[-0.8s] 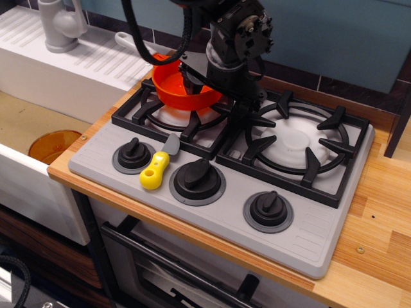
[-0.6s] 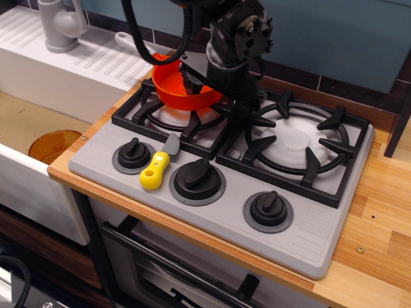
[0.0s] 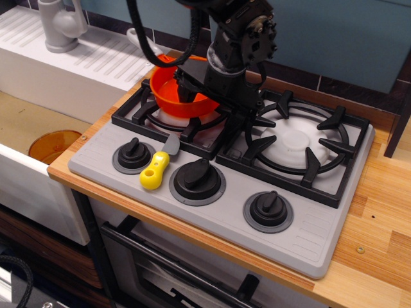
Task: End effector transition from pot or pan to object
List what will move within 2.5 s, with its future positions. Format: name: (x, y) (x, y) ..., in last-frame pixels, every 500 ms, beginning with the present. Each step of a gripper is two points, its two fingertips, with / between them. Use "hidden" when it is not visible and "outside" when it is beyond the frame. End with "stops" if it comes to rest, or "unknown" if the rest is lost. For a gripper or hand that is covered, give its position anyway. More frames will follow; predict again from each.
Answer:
black robot gripper: (185, 103)/(231, 133) (186, 99)/(234, 127) (196, 69)/(246, 94) (191, 47)/(241, 77) (163, 85)/(214, 114) (136, 123)/(188, 151)

